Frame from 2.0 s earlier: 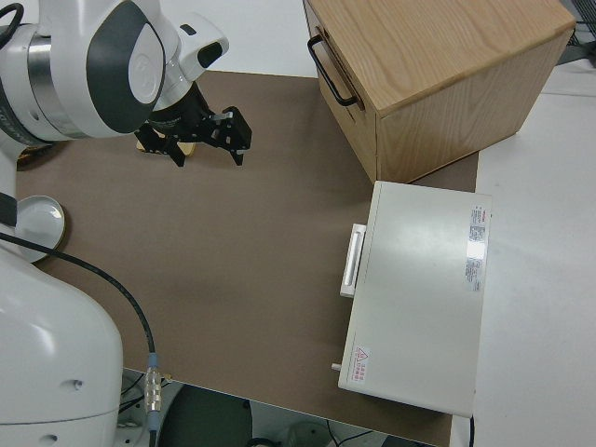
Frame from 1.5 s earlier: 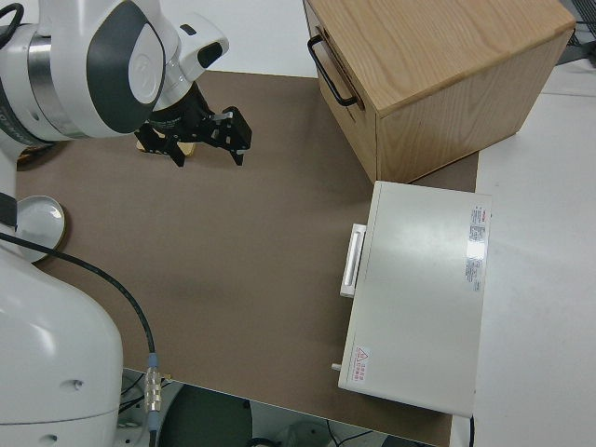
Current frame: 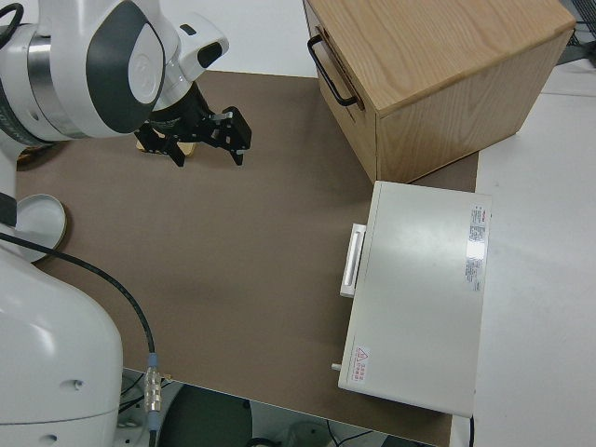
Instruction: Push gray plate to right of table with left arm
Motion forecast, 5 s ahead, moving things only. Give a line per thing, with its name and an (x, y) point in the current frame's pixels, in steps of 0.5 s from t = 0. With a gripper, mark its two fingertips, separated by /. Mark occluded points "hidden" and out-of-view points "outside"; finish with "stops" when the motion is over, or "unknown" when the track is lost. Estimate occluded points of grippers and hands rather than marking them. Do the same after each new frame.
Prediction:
gray plate: (34, 228) (42, 225) (49, 223) (63, 223) (102, 234) (141, 245) (169, 261) (182, 272) (186, 274) stops
left gripper: (10, 226)/(12, 231) (18, 224)/(19, 229) (26, 221)/(27, 226) (39, 221)/(40, 227) (78, 234)/(78, 240) (117, 247)/(116, 254) (144, 264)/(142, 272) (158, 276)/(154, 289) (164, 278)/(158, 294) outside outside

